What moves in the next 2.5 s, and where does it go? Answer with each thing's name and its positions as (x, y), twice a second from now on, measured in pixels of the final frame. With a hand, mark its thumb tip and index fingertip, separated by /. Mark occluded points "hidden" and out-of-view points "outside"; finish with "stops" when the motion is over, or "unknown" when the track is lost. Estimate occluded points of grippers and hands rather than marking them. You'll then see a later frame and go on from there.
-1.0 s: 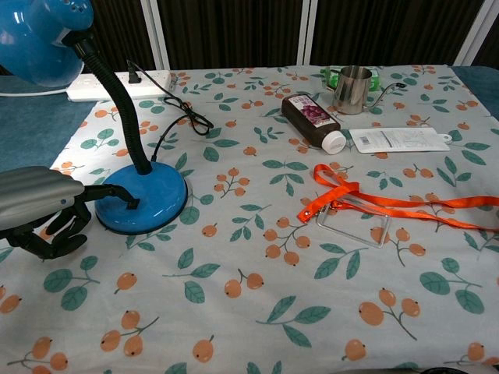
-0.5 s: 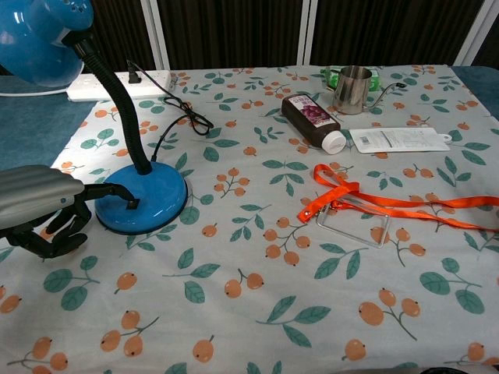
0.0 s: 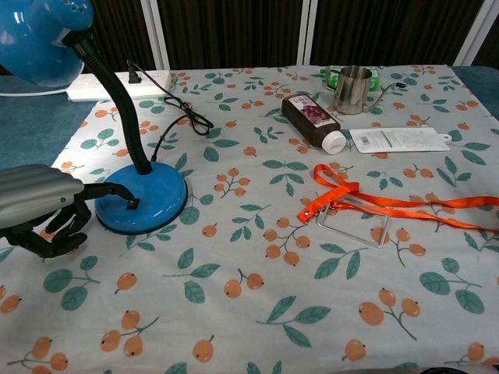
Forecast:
five-fingered robot hand: (86, 236)/(135, 202) (86, 237)/(135, 203) (87, 240)/(136, 206) (87, 240)/(136, 206) (86, 234)/(133, 196) (52, 207)/(100, 150)

